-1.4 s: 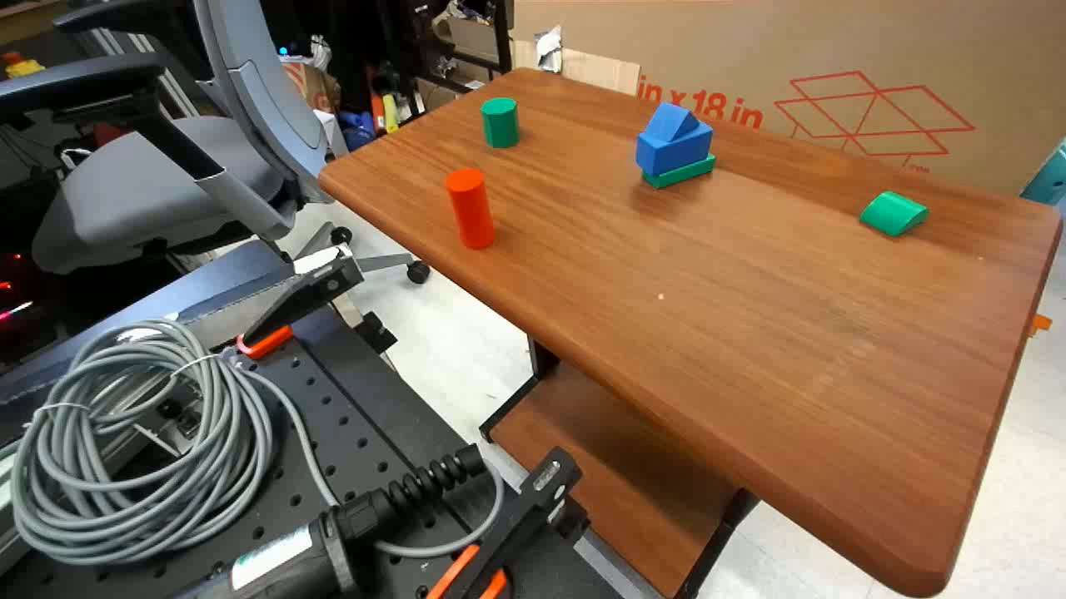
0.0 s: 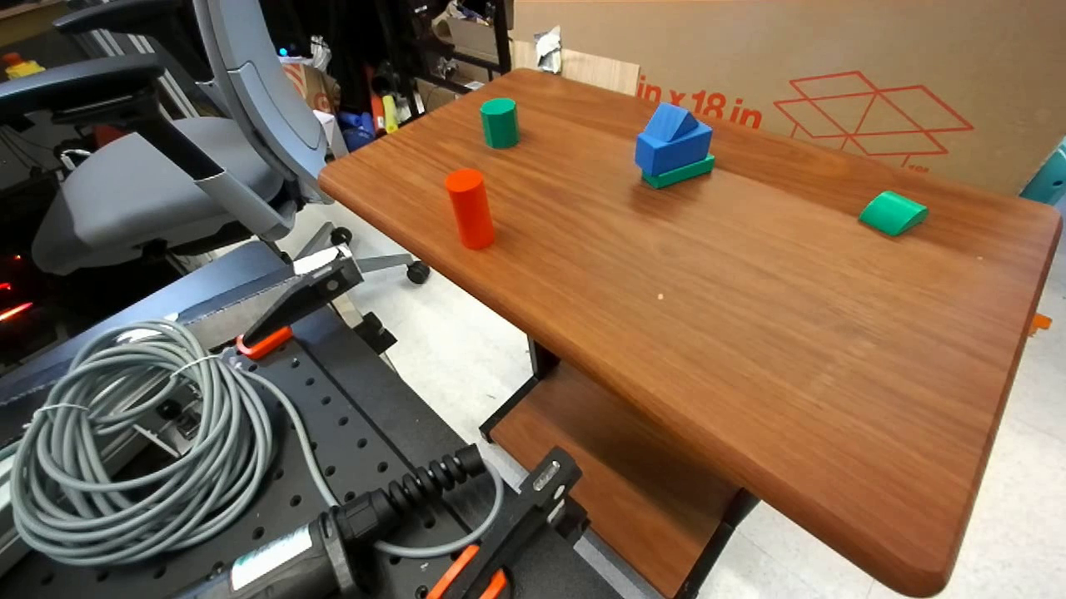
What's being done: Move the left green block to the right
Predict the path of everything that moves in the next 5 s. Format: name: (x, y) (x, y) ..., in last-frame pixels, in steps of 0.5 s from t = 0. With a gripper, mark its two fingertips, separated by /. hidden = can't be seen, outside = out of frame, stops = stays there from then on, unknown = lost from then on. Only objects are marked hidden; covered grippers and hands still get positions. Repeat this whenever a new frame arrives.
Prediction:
green cylinder block: (500, 123) (500, 123) (500, 123) (500, 123) (500, 123) (505, 124) (511, 125) (520, 142) (548, 164) (556, 185) (556, 190)
black robot gripper: outside outside (446, 53)/(530, 47) (457, 84)/(538, 77) (468, 114)/(547, 107) (478, 122)/(541, 116) (489, 127)/(533, 122) (497, 142)/(541, 138) (522, 165)/(572, 161) (525, 184)/(582, 181) (507, 121)/(600, 106)

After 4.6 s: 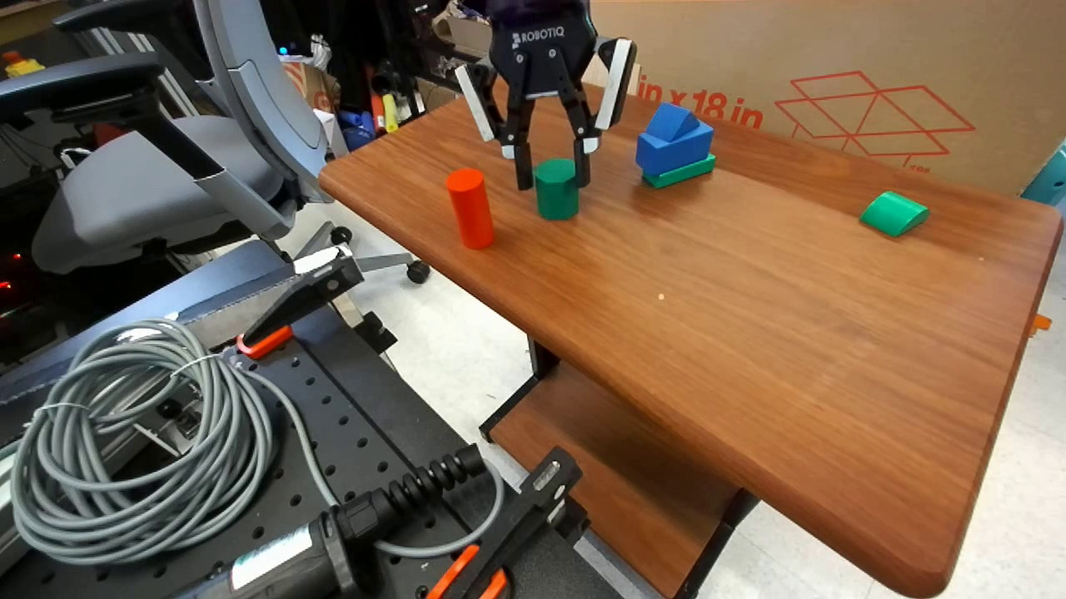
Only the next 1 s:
black robot gripper: (525, 188)/(583, 185) (502, 104)/(604, 86) outside

